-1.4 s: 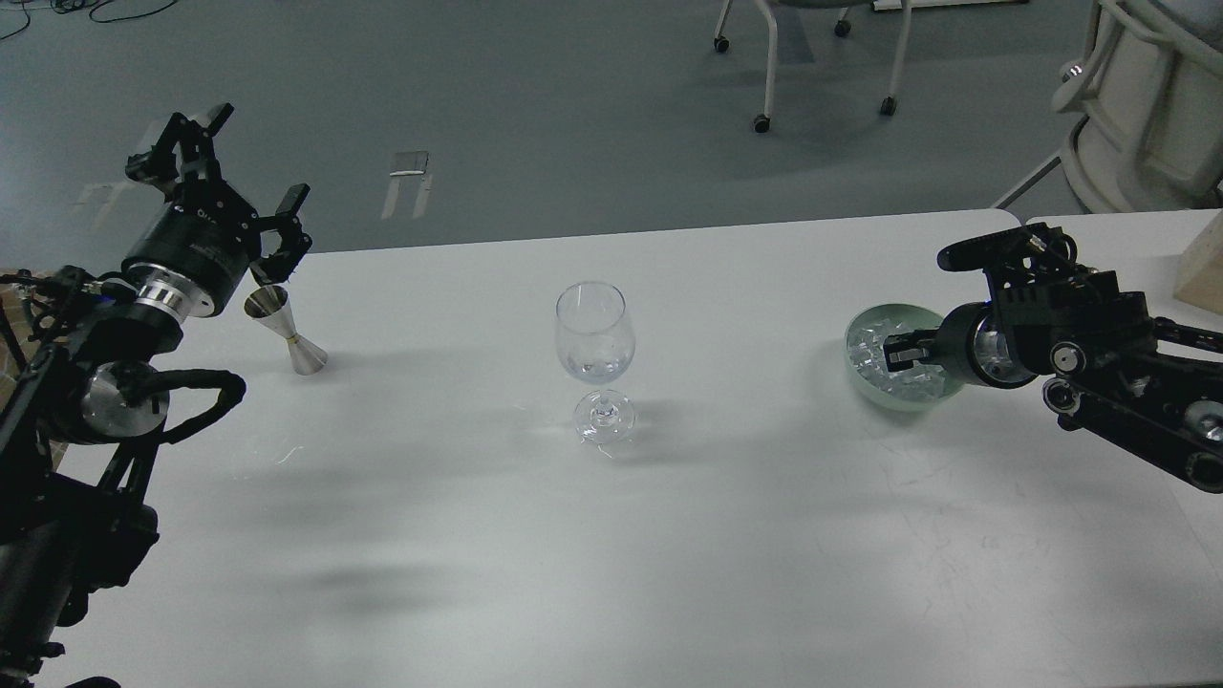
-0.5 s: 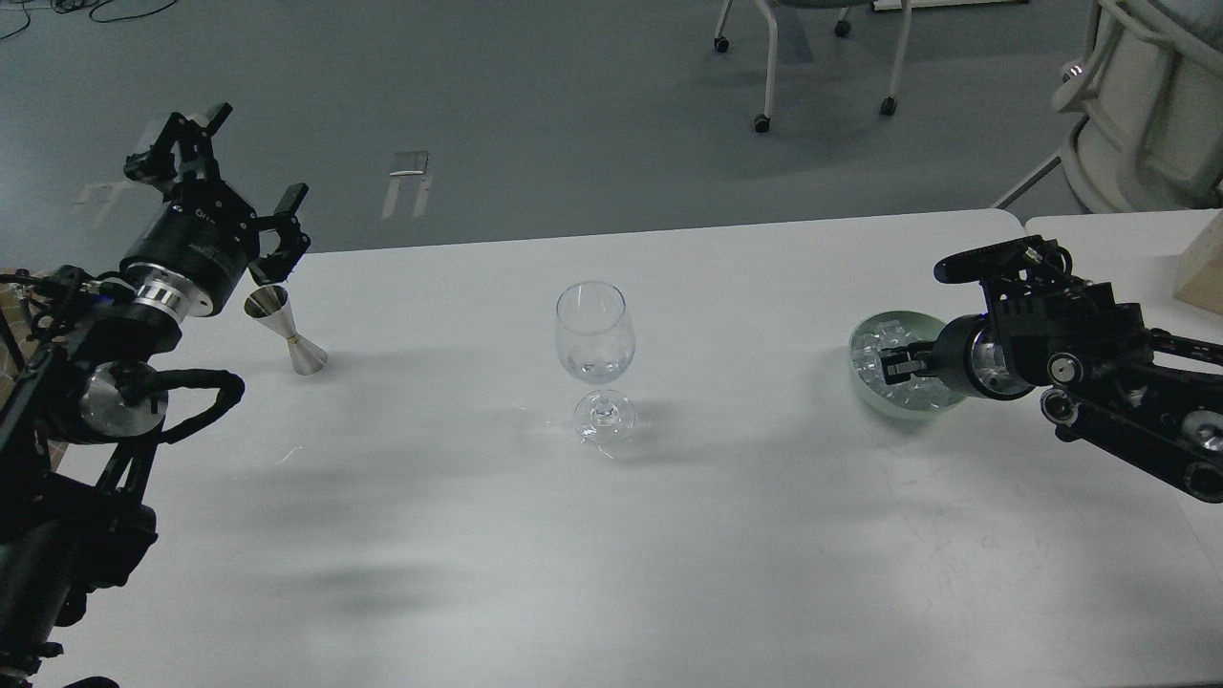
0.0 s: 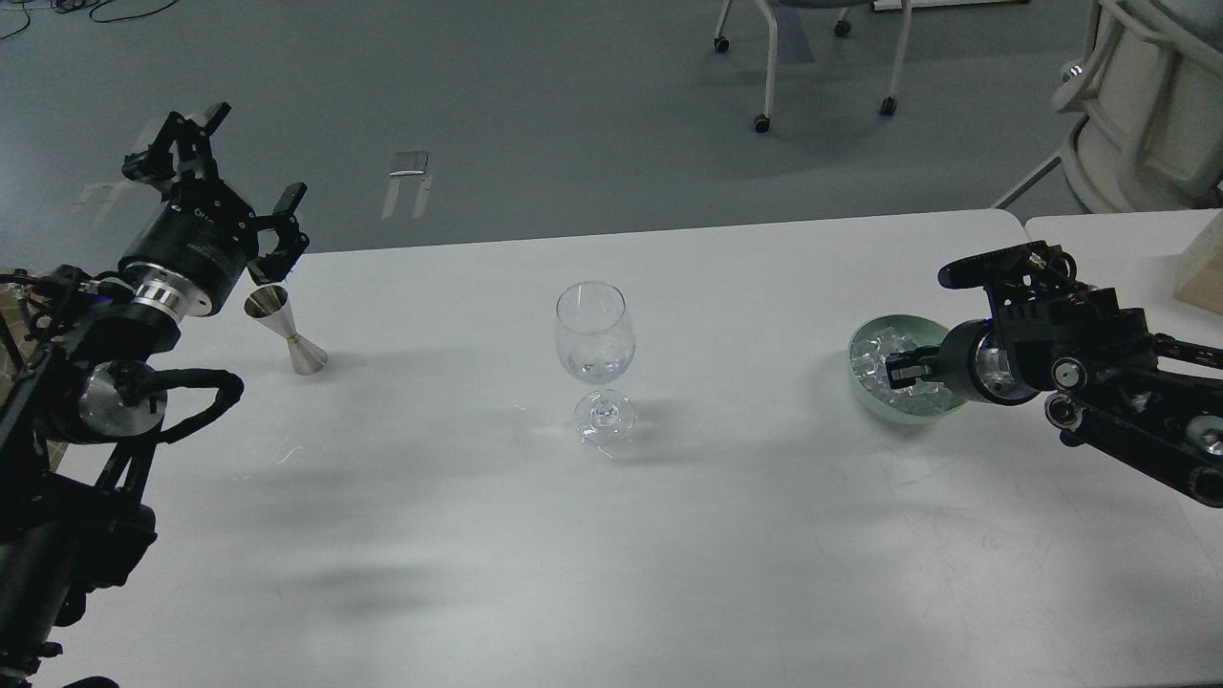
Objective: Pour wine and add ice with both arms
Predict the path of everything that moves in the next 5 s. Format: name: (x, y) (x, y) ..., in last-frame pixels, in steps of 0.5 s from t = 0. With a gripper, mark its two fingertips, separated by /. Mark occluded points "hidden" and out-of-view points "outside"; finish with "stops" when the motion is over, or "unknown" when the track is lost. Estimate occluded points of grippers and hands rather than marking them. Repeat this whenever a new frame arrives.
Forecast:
robot's right gripper: (897, 368)/(915, 364) (901, 366)/(915, 363) (926, 314)/(941, 311) (904, 286)/(920, 282) (910, 302)/(927, 296) (916, 357)/(962, 347) (907, 380)/(950, 372) (921, 390)/(965, 383) (915, 371)/(959, 364) (906, 360)/(949, 351) (896, 379)/(931, 370)

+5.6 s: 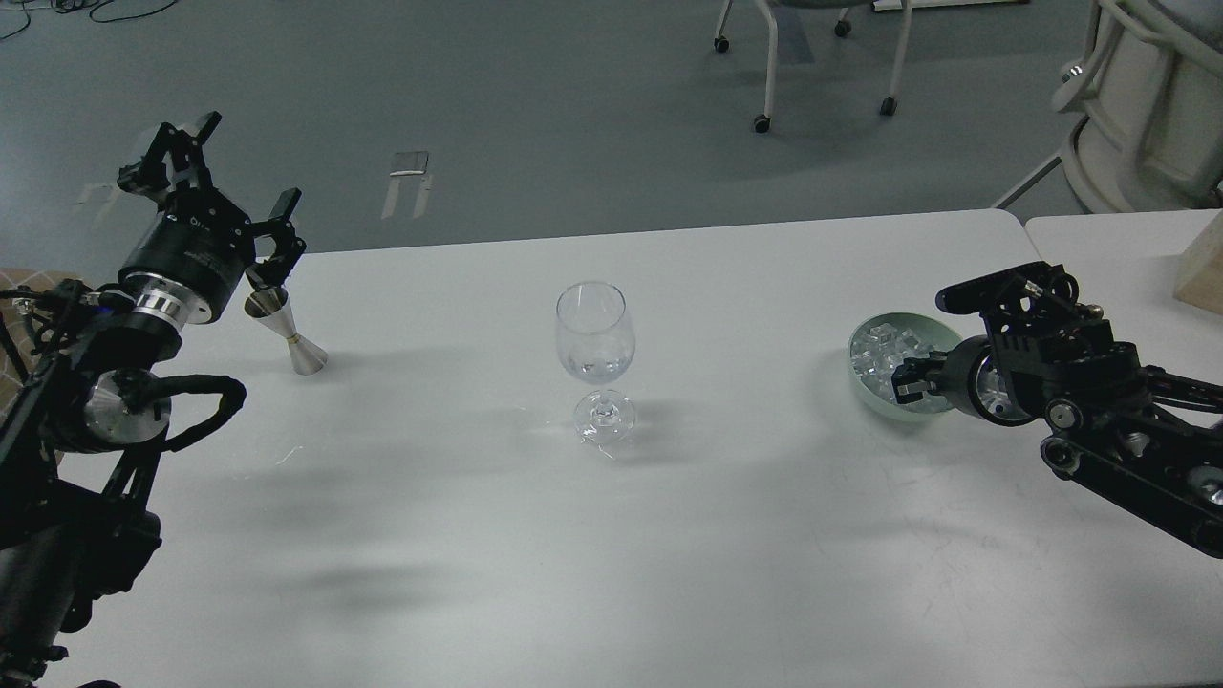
clear ice cube: (900, 371) (901, 356) (903, 335) (895, 289) (762, 213) (649, 208) (608, 230) (584, 259) (575, 275) (588, 323) (596, 359)
robot's right gripper: (912, 372)/(926, 368) (916, 377)/(922, 375) (914, 364)/(914, 364) (913, 296)/(913, 296) (763, 220)/(763, 220) (653, 213)/(653, 213) (607, 232)/(607, 232) (599, 256)/(599, 256) (581, 280)/(584, 279) (568, 287)/(598, 277) (550, 267)/(631, 244)

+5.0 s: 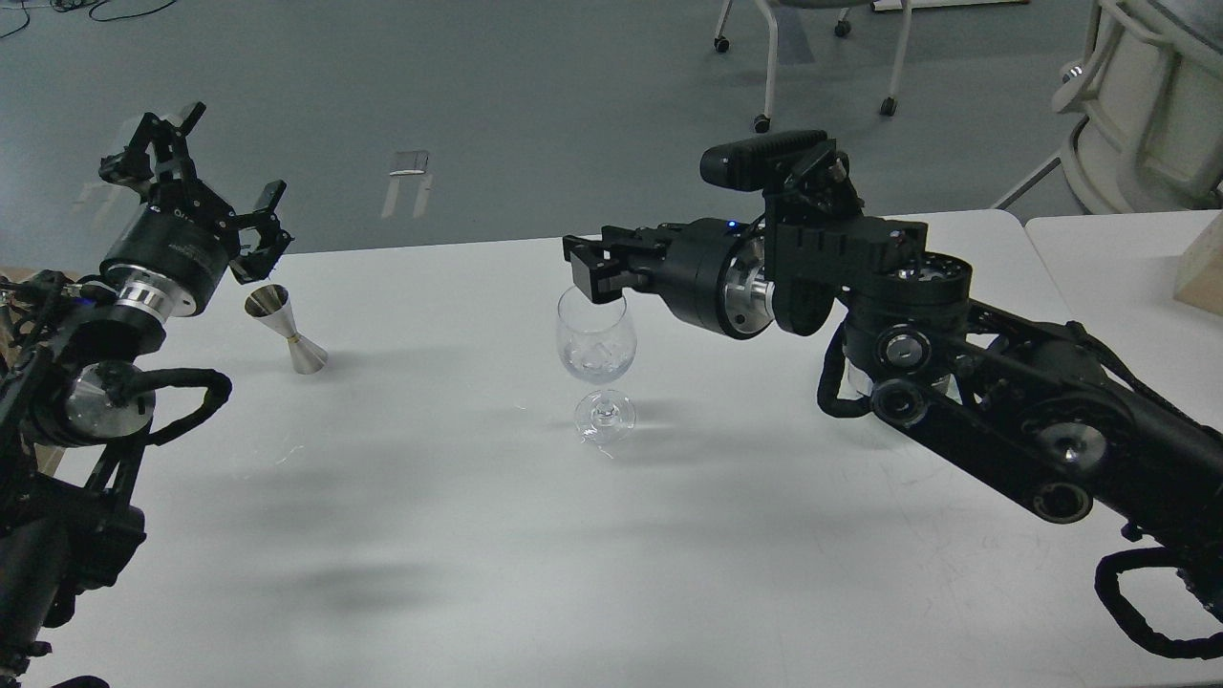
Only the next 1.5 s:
robot's left gripper: (193, 105)/(272, 178) (195, 109)/(273, 180) (196, 113)/(272, 185) (133, 47)/(232, 116)
robot's right gripper: (550, 261)/(631, 239) outside/(679, 30) outside outside

